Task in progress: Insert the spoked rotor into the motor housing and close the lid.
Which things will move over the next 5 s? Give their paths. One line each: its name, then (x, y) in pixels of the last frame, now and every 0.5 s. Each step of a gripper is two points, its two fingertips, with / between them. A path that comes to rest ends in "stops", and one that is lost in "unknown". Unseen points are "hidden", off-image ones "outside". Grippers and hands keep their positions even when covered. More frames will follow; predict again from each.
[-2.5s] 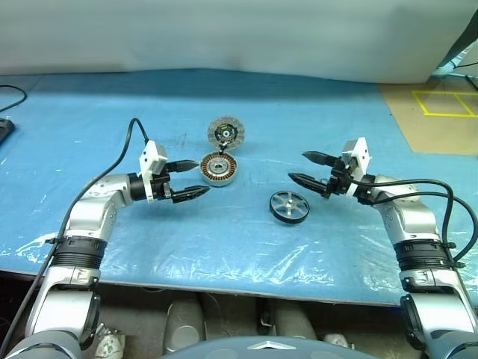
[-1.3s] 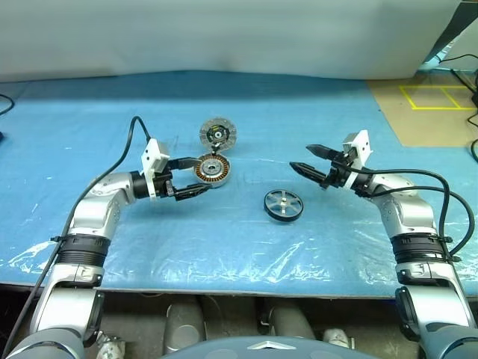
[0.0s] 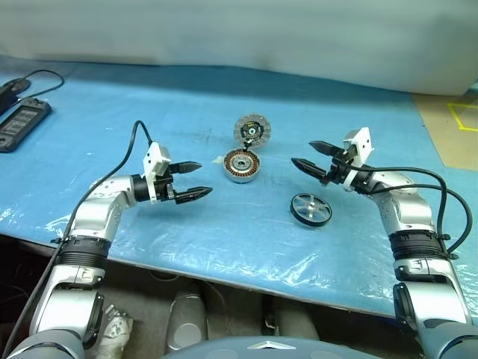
motor housing with copper coils: (241, 165) (222, 165) (216, 167) (210, 167) (214, 166) (217, 165) (222, 164) (226, 164) (230, 163) stops
round motor lid with circuit board: (252, 131) (230, 130) (221, 131) (215, 130) (219, 130) (224, 129) (230, 128) (235, 128) (239, 127) stops
spoked rotor: (311, 209) (293, 204) (288, 203) (282, 199) (286, 200) (289, 200) (293, 201) (298, 202) (300, 203) stops
left gripper: (202, 165)/(213, 189) (203, 165)/(214, 189) (203, 165)/(213, 189) (202, 166)/(213, 189) (203, 166)/(210, 192) (203, 166)/(208, 194) (209, 164)/(208, 193) (219, 155)/(208, 183) (224, 156)/(209, 181) (230, 158)/(210, 178) (236, 160)/(218, 181)
right gripper: (308, 143)/(291, 159) (308, 142)/(291, 157) (306, 144)/(288, 159) (305, 147)/(288, 161) (307, 147)/(290, 162) (310, 147)/(292, 163) (308, 150)/(291, 169) (307, 156)/(289, 179) (314, 151)/(295, 175) (322, 145)/(302, 170) (323, 150)/(303, 173)

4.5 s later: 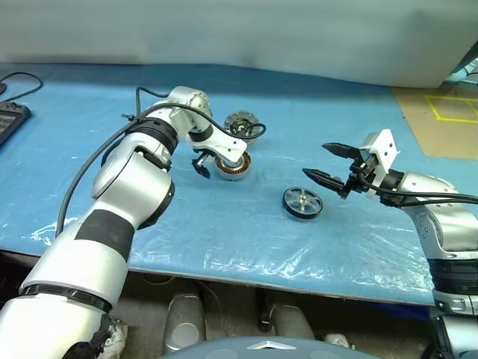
motor housing with copper coils: (233, 163) (233, 163) (233, 163) (234, 164) (235, 165) (240, 179) (246, 193) (251, 201) (252, 207) stops
round motor lid with circuit board: (242, 127) (242, 127) (242, 127) (243, 128) (244, 129) (251, 144) (257, 159) (257, 165) (255, 167) stops
small dark ring washer: (337, 180) (337, 180) (337, 180) hidden hidden hidden hidden hidden hidden hidden (346, 184)
left gripper: (230, 158)/(210, 178) (236, 160)/(218, 181) (238, 163)/(221, 184) (236, 166)/(224, 183) (234, 169)/(228, 180) (238, 182)/(231, 195) (243, 195)/(233, 209) (248, 200)/(234, 223) (248, 201)/(230, 229) (243, 183)/(224, 214) (237, 170)/(228, 202)
right gripper: (322, 145)/(302, 170) (323, 150)/(303, 173) (323, 149)/(303, 172) (323, 144)/(302, 167) (323, 138)/(300, 161) (316, 138)/(294, 160) (310, 138)/(289, 160) (308, 136)/(288, 159) (308, 138)/(288, 160) (320, 145)/(299, 164) (338, 158)/(314, 172)

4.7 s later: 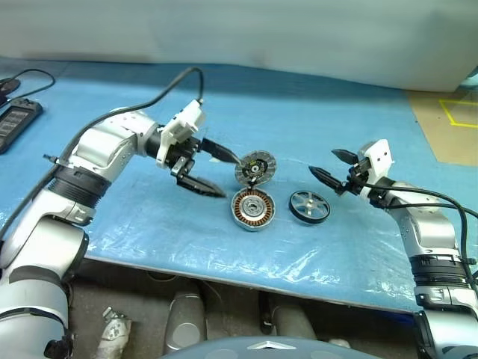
small dark ring washer: (346, 184) (346, 184) (346, 184) (344, 184) (324, 186) (273, 188) (256, 199) (251, 203) (253, 205) stops
left gripper: (242, 164)/(226, 196) (234, 174)/(229, 206) (228, 180)/(232, 213) (230, 175)/(235, 207) (227, 179)/(231, 212) (226, 185)/(230, 218) stops
right gripper: (331, 151)/(308, 167) (342, 163)/(318, 176) (351, 174)/(329, 183) (347, 180)/(336, 184) (323, 183)/(318, 187) (271, 185)/(269, 192) (253, 195)/(252, 203) (248, 200)/(247, 208) (247, 194)/(244, 215) (246, 189)/(242, 218) (247, 192)/(244, 210)

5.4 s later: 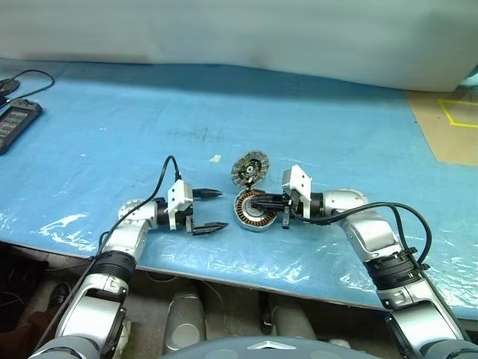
right gripper: (250, 200)/(250, 205) (253, 202)/(252, 206) (251, 201)/(251, 205) (250, 200)/(250, 204) (252, 202)/(251, 206) (252, 203)/(252, 207) (252, 204)/(252, 207) (251, 204)/(251, 208) (253, 201)/(253, 205) (270, 191)/(269, 197) (316, 184)/(312, 198)

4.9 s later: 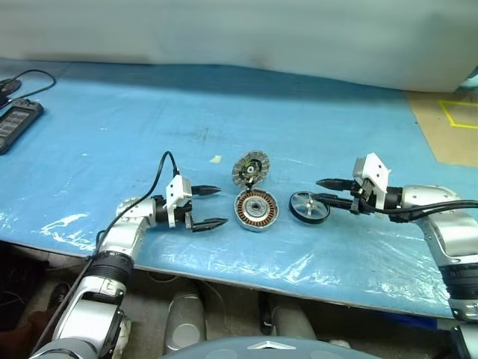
spoked rotor: (309, 207) (309, 207) (309, 207) (310, 209) (311, 213) (301, 214) (297, 216) stops
right gripper: (315, 182)/(311, 197) (320, 188)/(318, 203) (320, 188)/(319, 210) (313, 198)/(314, 220) (316, 206)/(314, 222) (308, 209)/(306, 222) (305, 206)/(303, 218) (305, 211)/(304, 223) stops

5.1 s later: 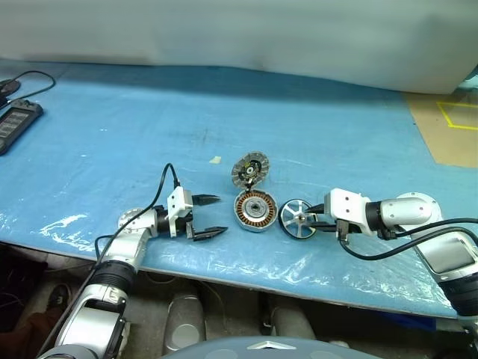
spoked rotor: (298, 220) (298, 220) (298, 220) (298, 220) (298, 220) (298, 220) (298, 219) (293, 210) (285, 203) (276, 202) (267, 201)
right gripper: (304, 211)/(305, 225) (307, 200)/(307, 237) (307, 198)/(305, 233) (304, 196)/(301, 230) (305, 203)/(303, 229) (305, 213)/(305, 228) (303, 213)/(304, 228) (299, 205)/(298, 219) (291, 199)/(290, 212) (282, 196)/(282, 210) (273, 194)/(274, 209)

